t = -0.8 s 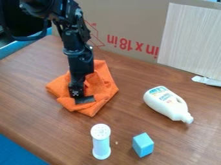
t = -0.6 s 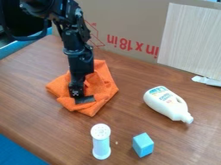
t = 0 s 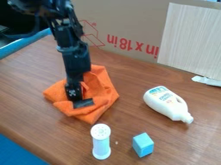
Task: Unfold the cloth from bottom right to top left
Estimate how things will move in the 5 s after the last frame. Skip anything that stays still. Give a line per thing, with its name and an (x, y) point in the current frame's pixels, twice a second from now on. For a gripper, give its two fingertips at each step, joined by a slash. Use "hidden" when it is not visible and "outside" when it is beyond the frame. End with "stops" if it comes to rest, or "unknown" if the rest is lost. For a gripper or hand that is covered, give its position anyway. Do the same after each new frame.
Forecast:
orange cloth: (84, 94) (83, 91) (83, 91) (83, 91) (82, 93) (81, 95) (83, 93) (83, 92) (84, 90) (81, 81) (76, 66)
black robot gripper: (76, 100)/(82, 86) (66, 71)/(71, 55) (58, 59)/(65, 41) (65, 74)/(74, 56) (73, 103)/(83, 83) (75, 118)/(84, 97) (67, 124)/(79, 104) (67, 104)/(75, 90) (67, 83)/(72, 76) (64, 53)/(67, 48) (59, 17)/(62, 12)

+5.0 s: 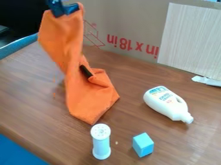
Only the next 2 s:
orange cloth: (76, 66) (73, 73) (74, 81) (75, 84) (75, 84)
black robot gripper: (59, 17)/(62, 12) (46, 15)/(49, 5) (35, 10)/(38, 1) (42, 27)/(47, 16) (49, 45)/(54, 32)

